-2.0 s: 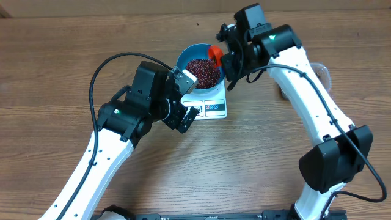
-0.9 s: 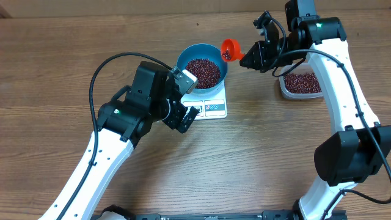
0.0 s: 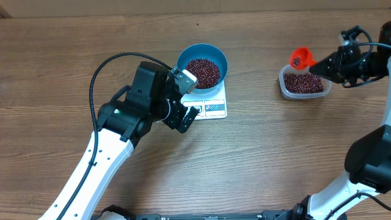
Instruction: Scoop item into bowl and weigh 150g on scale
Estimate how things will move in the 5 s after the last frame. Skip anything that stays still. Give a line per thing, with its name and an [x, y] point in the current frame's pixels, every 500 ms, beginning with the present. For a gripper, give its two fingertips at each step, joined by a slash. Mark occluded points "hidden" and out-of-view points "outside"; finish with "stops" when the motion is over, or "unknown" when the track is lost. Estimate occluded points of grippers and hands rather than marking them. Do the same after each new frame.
red scoop with blue handle: [305, 61] [326, 71] hidden [327, 77] [308, 83] [302, 87] stops
robot's right gripper: [311, 72]/[311, 72] [322, 77]/[322, 77] [317, 78]/[317, 78] [326, 79]/[326, 79] [303, 88]/[304, 89] [297, 90]/[306, 105] [297, 97]/[313, 119] [297, 98]/[315, 121] [301, 84]/[326, 102] [291, 102]/[320, 115] [289, 89]/[320, 97]

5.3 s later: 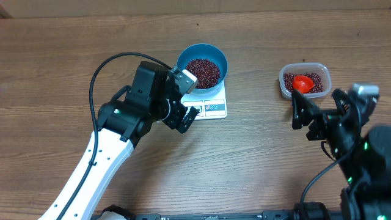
robot's left gripper: [171, 92]/[197, 112] [171, 92]/[197, 112] [171, 92]/[197, 112] [171, 92]/[197, 112] [171, 92]/[197, 112] [171, 92]/[197, 112] [170, 91]/[195, 112] [103, 88]/[140, 92] [86, 123]/[122, 120] [93, 129]/[128, 129] [105, 127]/[139, 130]
robot's right gripper: [295, 92]/[331, 91] [285, 109]/[319, 106] [279, 121]/[311, 118] [276, 123]/[306, 121] stops

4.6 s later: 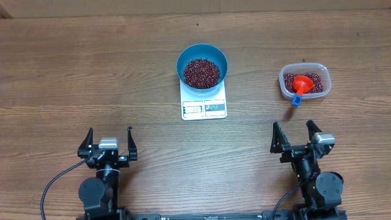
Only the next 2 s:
robot's left gripper: [93, 129]/[128, 129] [105, 127]/[139, 130] stops

